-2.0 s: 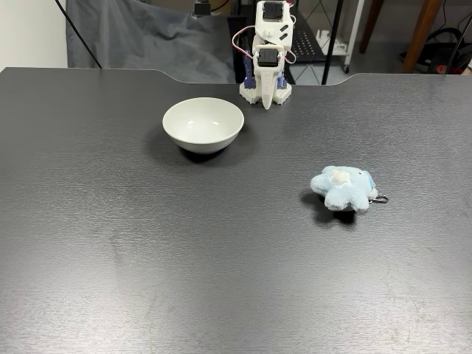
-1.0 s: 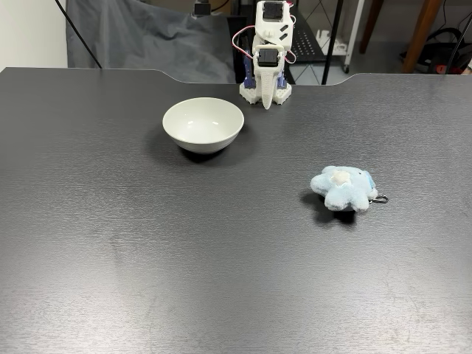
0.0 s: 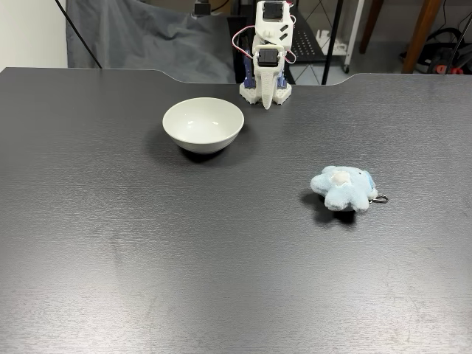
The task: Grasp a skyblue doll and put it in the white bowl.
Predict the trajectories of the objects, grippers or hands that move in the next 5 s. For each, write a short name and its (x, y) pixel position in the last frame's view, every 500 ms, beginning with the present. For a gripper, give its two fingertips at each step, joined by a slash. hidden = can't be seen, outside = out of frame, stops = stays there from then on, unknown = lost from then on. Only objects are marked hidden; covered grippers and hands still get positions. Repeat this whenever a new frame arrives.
gripper: (266, 110)/(266, 110) (266, 110)/(266, 110) (268, 110)/(268, 110) (298, 83)/(298, 83) (327, 66)/(327, 66) (352, 88)/(352, 88) (343, 110)/(343, 110) (336, 146)/(336, 146) (307, 146)/(351, 170) (336, 142)/(395, 159) (337, 158)/(394, 179)

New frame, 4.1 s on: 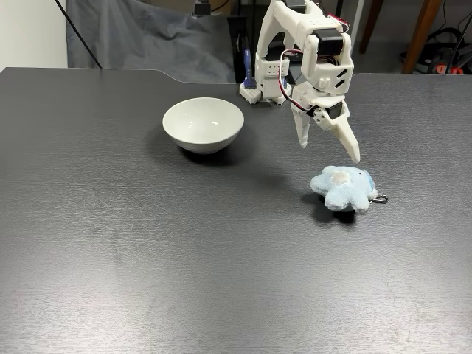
sky-blue plush doll keychain: (344, 189) (344, 189) (344, 189) (344, 189) (344, 189) (344, 189) (340, 187) (351, 166) (397, 108) (368, 60) (275, 20)
gripper: (306, 145)/(352, 171) (340, 145)/(399, 162) (333, 161)/(389, 182) (321, 169)/(374, 194) (318, 179)/(368, 206) (317, 182)/(367, 209) (321, 193)/(355, 210) (325, 193)/(341, 200) (407, 134)/(432, 130) (389, 55)/(413, 45) (284, 12)/outside

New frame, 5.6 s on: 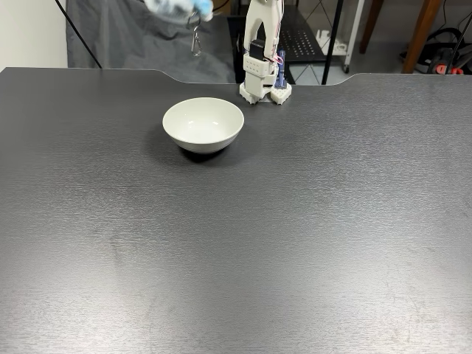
sky-blue plush doll keychain: (179, 4) (198, 52) (211, 72) (207, 96) (210, 108) (209, 118) (205, 123) stops
gripper: (169, 13)/(165, 5) (198, 61)/(193, 65) (211, 78)/(207, 85) (205, 104)/(201, 114) (212, 115)/(209, 124) (212, 113)/(206, 134) (207, 109)/(199, 130) (188, 46)/(181, 37) outside (272, 23)/(273, 20) (289, 45)/(289, 45)

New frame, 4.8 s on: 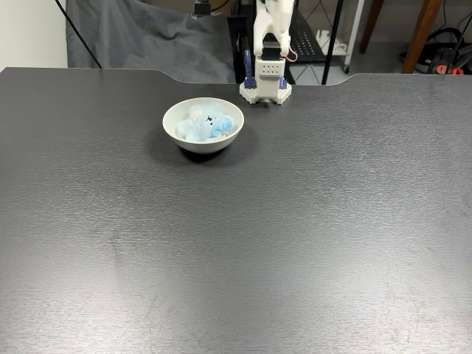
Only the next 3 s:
gripper: (282, 38)/(283, 37) (284, 78)/(284, 78) (279, 106)/(279, 106) (269, 110)/(269, 110) stops

